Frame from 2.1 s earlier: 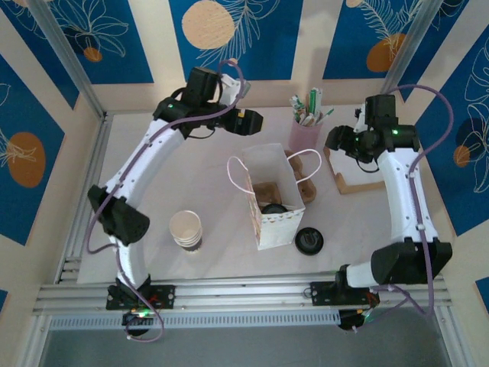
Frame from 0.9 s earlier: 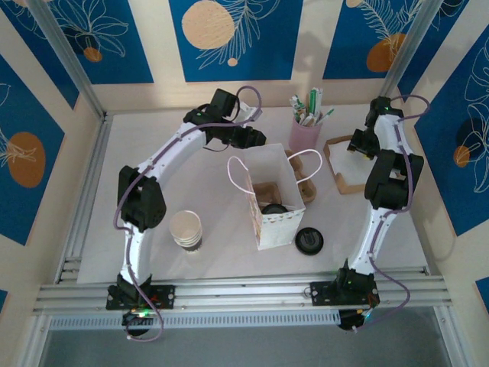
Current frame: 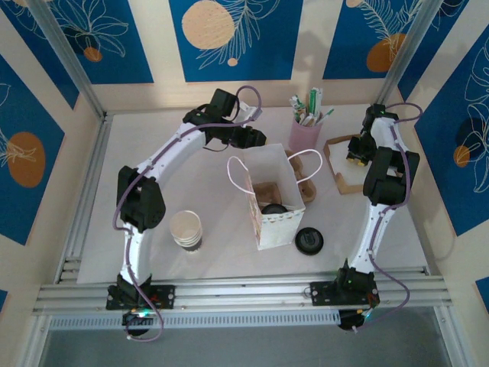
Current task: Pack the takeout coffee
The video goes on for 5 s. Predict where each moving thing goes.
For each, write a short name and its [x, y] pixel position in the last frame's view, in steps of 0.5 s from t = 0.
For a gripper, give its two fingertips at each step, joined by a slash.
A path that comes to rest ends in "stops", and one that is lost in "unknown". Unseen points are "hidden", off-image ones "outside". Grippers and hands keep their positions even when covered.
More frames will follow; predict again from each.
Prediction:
white paper napkin: [361, 161] [361, 161] [361, 160] [362, 157] [363, 150] [358, 136] [347, 119] [337, 102] [316, 106] [296, 109] [275, 113]
robot's left gripper: [260, 144]/[267, 146] [260, 143]/[267, 145] [259, 142]/[267, 144] [258, 141]/[266, 142] [254, 137]/[266, 141] [239, 123]/[260, 131] [229, 111]/[252, 120] [261, 99]/[276, 107] [279, 101]/[296, 106] [269, 99]/[292, 99] [257, 97]/[279, 93]
robot's right gripper: [352, 161]/[358, 163] [352, 163]/[355, 165] [354, 163]/[354, 163] [360, 151]/[360, 152] [361, 145]/[362, 146] [366, 132]/[367, 132] [360, 116]/[361, 116] [342, 101]/[342, 102] [304, 98]/[304, 99] [283, 103]/[284, 103] [271, 113]/[271, 113]

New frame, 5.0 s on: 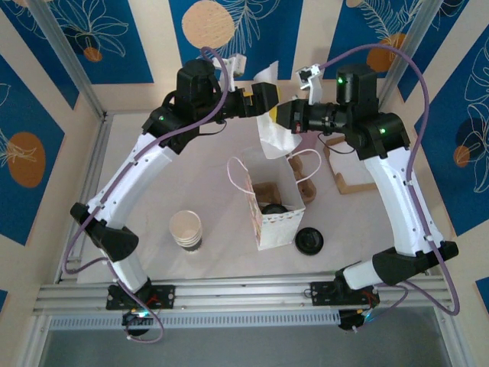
white paper napkin: [275, 113] [273, 121] [268, 125] [261, 102] [262, 102] [263, 95] [267, 91] [275, 95] [268, 115] [258, 142] [261, 152]
robot's left gripper: [257, 97]/[279, 93] [267, 99]/[271, 98] [264, 103]/[265, 103] [257, 84]/[257, 84] [260, 89]/[260, 89] [270, 90]/[270, 90] [270, 92]/[269, 89] [263, 110]/[265, 92] [215, 111]/[224, 95] [202, 122]/[219, 113] [201, 132]/[221, 127]
robot's right gripper: [271, 113]/[271, 113] [264, 121]/[264, 121] [265, 133]/[275, 131] [263, 131]/[272, 139] [271, 102]/[274, 116] [267, 101]/[267, 114] [267, 104]/[267, 108] [278, 113]/[278, 113] [277, 127]/[278, 127] [263, 156]/[263, 156] [275, 160]/[276, 159]

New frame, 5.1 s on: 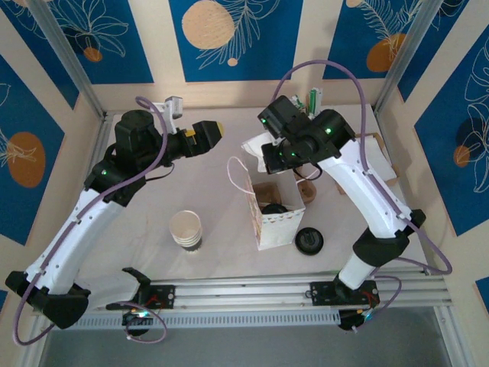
white paper napkin: [263, 151] [253, 162] [258, 164] [262, 168] [266, 174] [267, 179] [269, 185] [271, 189] stops
robot's right gripper: [275, 160]/[275, 160] [262, 168]/[262, 168] [266, 173]/[266, 173] [268, 175]/[269, 175] [267, 180]/[268, 180] [266, 184]/[266, 184] [265, 187]/[266, 187] [263, 190]/[267, 189] [259, 185]/[273, 183] [257, 175]/[282, 171] [262, 164]/[291, 158]

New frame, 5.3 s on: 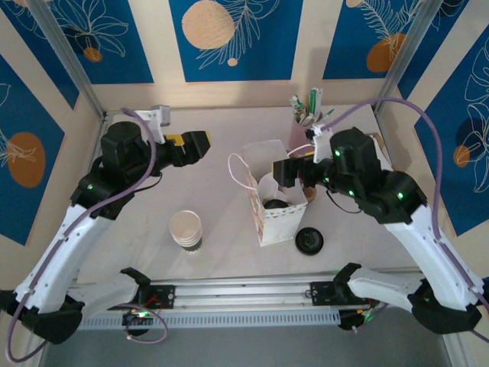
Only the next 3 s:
robot's left gripper: [184, 136]/[208, 134] [157, 146]/[185, 143] [136, 165]/[166, 157] [132, 180]/[161, 175] [138, 180]/[166, 179] [140, 175]/[168, 175] [142, 173]/[170, 173]
robot's right gripper: [276, 164]/[305, 156] [303, 164]/[335, 158] [332, 163]/[361, 169] [332, 176]/[358, 184] [321, 177]/[347, 180] [313, 175]/[339, 176] [307, 171]/[331, 169]

